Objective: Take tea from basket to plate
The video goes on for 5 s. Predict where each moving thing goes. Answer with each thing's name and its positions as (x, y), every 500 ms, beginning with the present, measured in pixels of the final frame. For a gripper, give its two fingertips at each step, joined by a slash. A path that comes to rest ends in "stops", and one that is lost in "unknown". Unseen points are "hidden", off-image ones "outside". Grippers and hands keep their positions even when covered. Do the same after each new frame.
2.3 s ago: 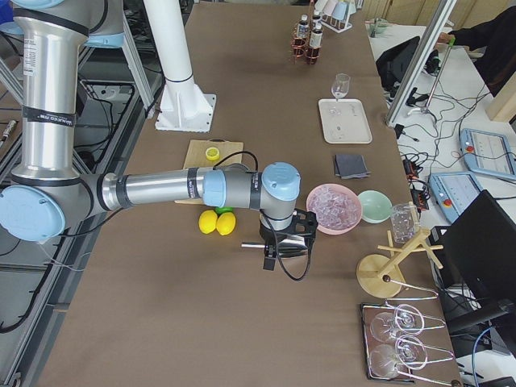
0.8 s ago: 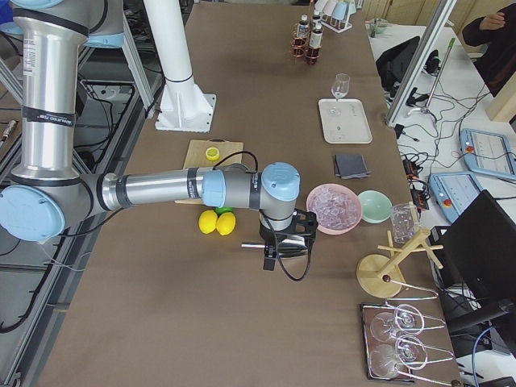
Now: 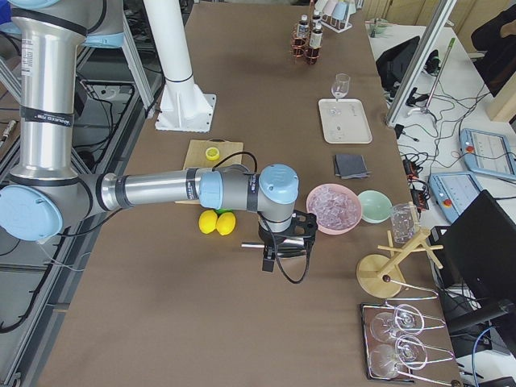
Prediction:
robot's left gripper: outside/(290, 1) outside/(290, 5) outside/(286, 4) outside outside outside outside (317, 3)/(302, 4) (313, 7)/(305, 7) (312, 6)/(308, 6) outside

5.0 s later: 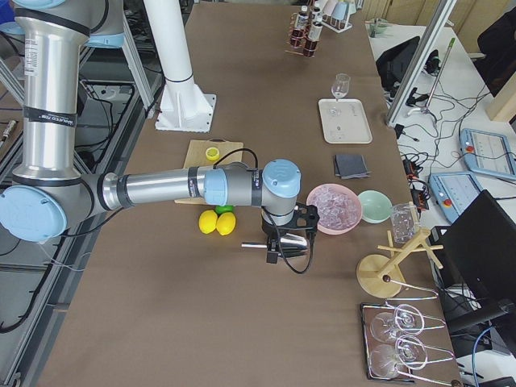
tea bottle with white cap: (313, 37) (317, 36) (318, 41) (317, 47) (313, 60) (309, 72) (305, 85) (298, 97) (292, 104) (287, 106) (282, 108)
copper wire basket: (304, 32) (308, 32) (308, 37) (308, 43) (302, 56) (297, 68) (291, 80) (283, 90) (277, 96) (273, 99) (269, 101)
tea bottle with white cap: (299, 27) (302, 26) (302, 31) (301, 38) (296, 51) (290, 64) (284, 78) (276, 87) (270, 93) (266, 95) (262, 98)
tea bottle with white cap: (313, 23) (317, 20) (318, 26) (317, 32) (311, 44) (305, 55) (298, 67) (291, 77) (286, 84) (283, 86) (280, 89)
robot's left gripper: outside outside outside (317, 6)/(312, 6) (311, 18)/(307, 19) (303, 32)/(299, 32) (296, 42)/(291, 42) (291, 53)/(287, 54) (289, 62)/(284, 63) (287, 65)/(282, 66) (283, 69)/(278, 69)
robot's right gripper: (274, 232)/(272, 259) (277, 220)/(277, 247) (289, 202)/(295, 228) (296, 183)/(308, 205) (300, 168)/(315, 188) (301, 157)/(315, 176) (300, 159)/(314, 178) (301, 162)/(316, 181) (305, 138)/(320, 156) (307, 114)/(323, 129) (303, 101)/(319, 115)

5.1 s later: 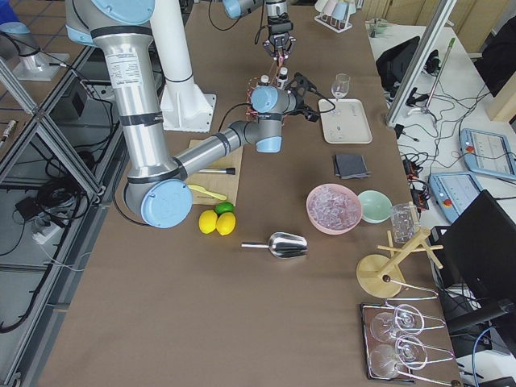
robot's right gripper: (302, 100)/(317, 114) (286, 96)/(301, 109) (276, 85)/(291, 99) (274, 83)/(288, 96) (277, 85)/(288, 95) (283, 85)/(292, 94) stops

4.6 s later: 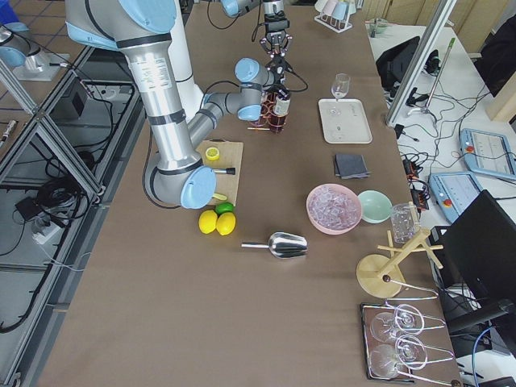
tea bottle with white cap: (280, 111) (280, 111) (281, 110) (283, 107) (285, 105) (290, 98) (296, 91) (302, 83) (320, 84) (335, 86) (345, 90)
copper wire basket: (268, 103) (268, 103) (268, 103) (270, 103) (271, 103) (271, 102) (270, 101) (269, 99) (282, 94) (293, 82) (302, 59)
tea bottle with white cap: (260, 100) (260, 100) (261, 100) (262, 100) (263, 100) (262, 99) (261, 97) (261, 96) (274, 90) (285, 78) (295, 56)
tea bottle with white cap: (277, 92) (277, 92) (277, 92) (277, 92) (277, 92) (277, 91) (277, 89) (277, 88) (289, 82) (300, 69) (308, 48)
robot's left gripper: (280, 67)/(275, 67) (280, 66)/(275, 67) (280, 66)/(275, 67) (280, 66)/(275, 67) (279, 66)/(275, 67) (279, 66)/(274, 66) (279, 65)/(274, 66) (282, 61)/(277, 61) (283, 57)/(278, 57) (293, 44)/(288, 44) (310, 21)/(305, 21)
robot's right gripper: (282, 87)/(290, 95) (283, 88)/(291, 96) (285, 87)/(292, 94) (287, 89)/(292, 93) (291, 85)/(296, 90) (294, 76)/(299, 81) (299, 68)/(304, 73) (311, 56)/(316, 61) (331, 52)/(336, 58) (359, 58)/(365, 64) (376, 63)/(381, 68)

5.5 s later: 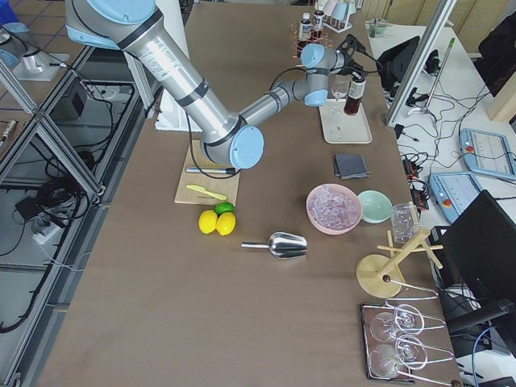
tea bottle with white cap: (355, 94) (355, 102) (355, 110) (354, 114) (351, 114) stops
tea bottle with white cap: (304, 34) (305, 29) (305, 25) (306, 23) (308, 25) stops
robot's left gripper: (317, 2)/(312, 2) outside outside outside outside outside outside outside outside outside outside
robot's right gripper: (363, 69)/(367, 74) (362, 78)/(366, 83) (366, 89)/(370, 94) (364, 89)/(368, 94) (359, 91)/(363, 95) (358, 91)/(362, 95) (355, 89)/(360, 96) (352, 85)/(362, 98) (354, 77)/(364, 90) (335, 83)/(345, 97) (328, 116)/(334, 131)

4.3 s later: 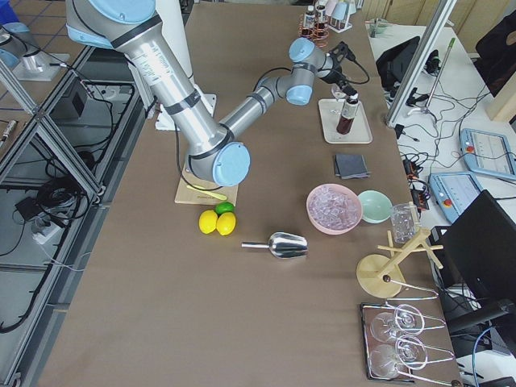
robot's left gripper: outside outside outside outside outside outside outside outside/(300, 0) stops
robot's right gripper: (346, 79)/(356, 93) (327, 100)/(336, 114) (325, 141)/(328, 158) (309, 185)/(315, 205) (287, 213)/(290, 240) (279, 245)/(280, 274) (284, 243)/(285, 272) (284, 243)/(286, 272) (284, 244)/(285, 274) (282, 247)/(282, 277) (279, 250)/(279, 280)

